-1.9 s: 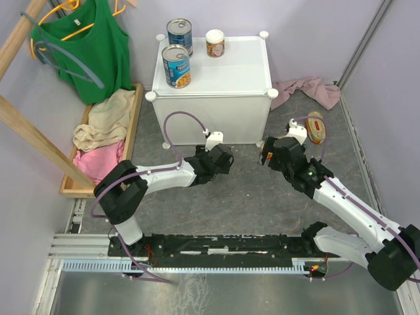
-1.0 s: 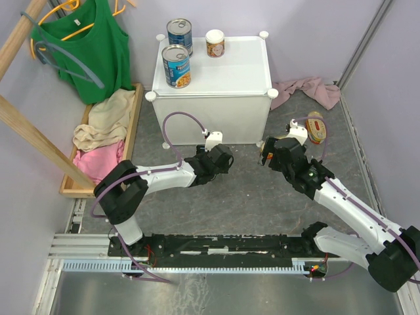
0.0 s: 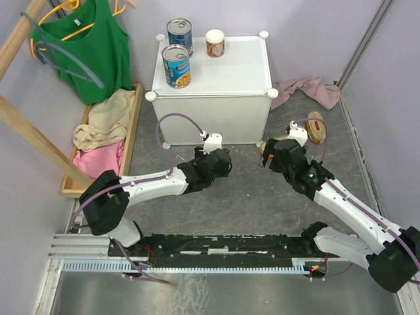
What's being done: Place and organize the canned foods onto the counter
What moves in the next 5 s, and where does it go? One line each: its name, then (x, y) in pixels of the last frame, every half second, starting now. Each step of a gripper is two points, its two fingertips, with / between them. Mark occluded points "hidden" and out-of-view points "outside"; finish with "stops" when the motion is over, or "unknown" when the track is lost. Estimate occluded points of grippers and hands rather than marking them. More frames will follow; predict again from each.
robot's left gripper: (207, 162)/(224, 164) (208, 155)/(227, 157) (207, 131)/(228, 133) (208, 110)/(230, 113) (205, 88)/(227, 88) (206, 81)/(227, 81) (207, 76)/(227, 76) (206, 72)/(226, 72) (205, 69)/(224, 69) (204, 67)/(223, 67) (205, 65)/(224, 64)
robot's right gripper: (262, 156)/(284, 161) (264, 157)/(285, 161) (264, 156)/(286, 161) (264, 156)/(286, 161) (264, 156)/(285, 161) (262, 155)/(283, 160) (260, 156)/(280, 161) (257, 156)/(278, 160) (256, 156)/(276, 160) (254, 157)/(274, 161) (252, 158)/(272, 162)

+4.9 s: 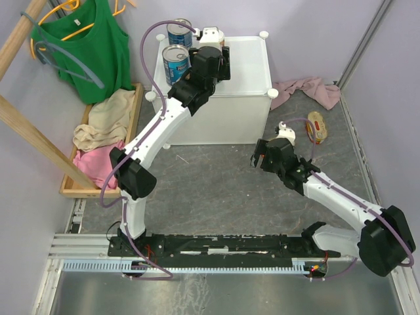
robot's left gripper: (204, 65)/(224, 65) (206, 63)/(225, 62) (205, 64)/(228, 63) (204, 65)/(229, 65) (207, 67)/(232, 67) (206, 66)/(231, 65) (204, 68)/(231, 68) (220, 68)/(232, 69) (226, 77)/(231, 78) (219, 74)/(224, 74) (218, 73)/(223, 74)

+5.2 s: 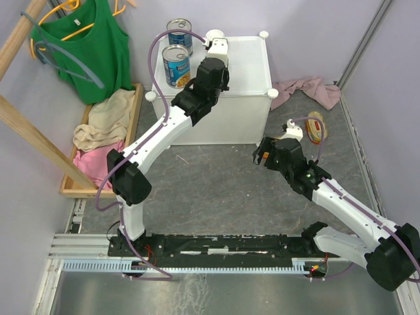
robot's left gripper: (218, 73)/(223, 73) (228, 82)/(237, 83) (234, 122)/(251, 129) (220, 148)/(239, 156) (212, 165)/(230, 173) (216, 168)/(233, 176) stops
robot's right gripper: (254, 153)/(274, 157) (259, 156)/(280, 160) (273, 157)/(295, 164) (280, 156)/(300, 167) (286, 152)/(304, 166) (284, 139)/(299, 154) (279, 136)/(294, 151) (277, 136)/(291, 151) (275, 137)/(289, 152) stops

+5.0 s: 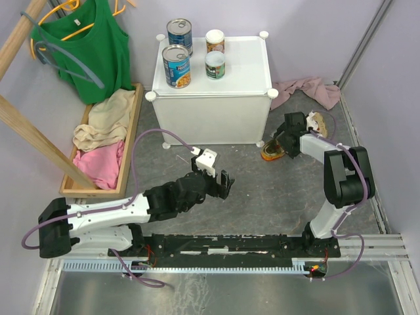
oval gold and red tin: (276, 148) (276, 156) (264, 172) (248, 175) (231, 169) stops
robot's left gripper: (215, 170)/(233, 179) (212, 169)/(231, 178) (208, 169)/(227, 178) (204, 170)/(224, 177) (199, 168)/(219, 174) (197, 169)/(217, 175) stops
robot's right gripper: (275, 139)/(287, 152) (274, 147)/(287, 159) (258, 163)/(275, 169) (239, 168)/(256, 167) (220, 165)/(236, 160) (216, 164)/(231, 158) (215, 165)/(233, 157) (217, 169)/(236, 160) (223, 177)/(241, 169) stops

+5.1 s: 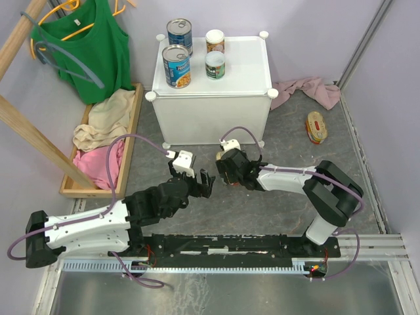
oval gold and red tin: (228, 168) (231, 171) (233, 172) (233, 170) (232, 165) (232, 164) (231, 162) (230, 162) (230, 162) (228, 160) (227, 155)
robot's left gripper: (194, 170)/(214, 176) (193, 170)/(213, 175) (193, 171)/(213, 175) (194, 173)/(214, 177) (197, 174)/(218, 177) (204, 164)/(221, 161) (212, 165)/(224, 158) (214, 164)/(225, 157) (218, 161)/(227, 153) (221, 159)/(227, 151) (224, 156)/(227, 150)
robot's right gripper: (224, 176)/(240, 170) (226, 176)/(242, 169) (228, 179)/(243, 171) (228, 176)/(244, 168) (228, 173)/(244, 165) (229, 175)/(245, 165) (228, 172)/(244, 162) (225, 173)/(241, 162) (224, 173)/(239, 161) (223, 170)/(238, 158) (223, 169)/(239, 157)

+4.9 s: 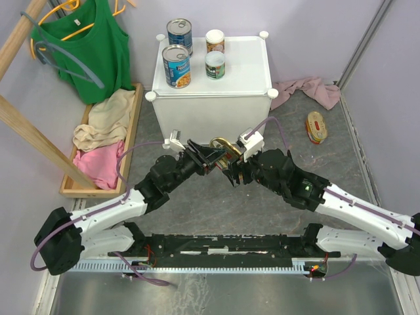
oval gold and red tin: (227, 156) (229, 154) (231, 152) (237, 151) (242, 148) (251, 131) (253, 119) (254, 108) (255, 97) (257, 96) (259, 95)
robot's left gripper: (224, 156)/(227, 150) (227, 154)/(229, 148) (230, 151)/(231, 144) (235, 150)/(236, 144) (239, 144)/(240, 137) (247, 128)/(248, 121) (247, 113)/(248, 106) (244, 108)/(245, 100) (249, 94)/(249, 86) (251, 95)/(252, 87) (252, 94)/(254, 85)
robot's right gripper: (223, 170)/(239, 157) (225, 167)/(241, 155) (227, 164)/(244, 152) (231, 155)/(251, 143) (243, 146)/(265, 139) (274, 132)/(292, 135) (275, 122)/(289, 128) (283, 72)/(296, 83) (292, 80)/(295, 97) (288, 92)/(288, 108) (280, 99)/(280, 115)

